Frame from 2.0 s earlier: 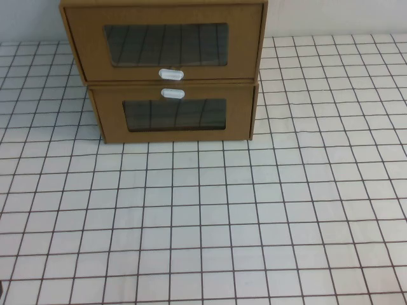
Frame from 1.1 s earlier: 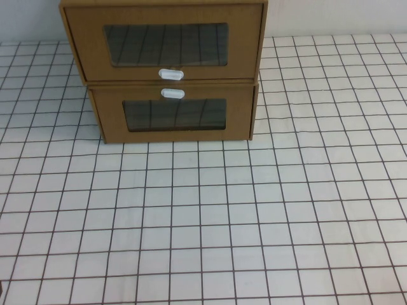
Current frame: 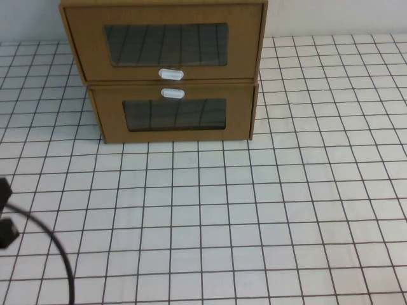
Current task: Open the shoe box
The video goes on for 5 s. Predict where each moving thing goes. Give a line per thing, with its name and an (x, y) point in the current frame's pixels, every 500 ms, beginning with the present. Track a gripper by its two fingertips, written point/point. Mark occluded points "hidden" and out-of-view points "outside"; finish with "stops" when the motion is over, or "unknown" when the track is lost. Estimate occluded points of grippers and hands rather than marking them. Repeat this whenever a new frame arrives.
brown cardboard shoe box drawer with window and white tab: (168, 38) (168, 38) (168, 38) (168, 39) (168, 39) (168, 39) (168, 40) (169, 42) (169, 42) (169, 44) (169, 46)
right gripper: outside outside outside outside outside outside outside (194, 164)/(209, 126) (173, 143)/(187, 91) (164, 118)/(170, 78) (168, 105)/(174, 71)

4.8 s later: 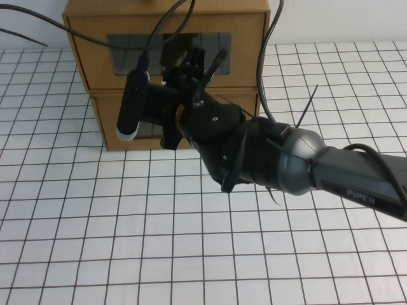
brown cardboard shoe box drawer with window and white tab: (169, 46) (169, 46) (169, 46) (169, 45) (169, 45) (170, 45) (172, 46) (173, 61) (174, 84) (174, 97) (174, 105)
right gripper: (167, 106)/(173, 70) (169, 103)/(175, 72) (171, 100)/(176, 74) (169, 96)/(173, 75) (170, 89)/(171, 76) (171, 88)/(173, 78) (173, 88)/(175, 79) (175, 114)/(176, 106) (179, 163)/(180, 154) (187, 196)/(191, 177) (216, 198)/(225, 169)

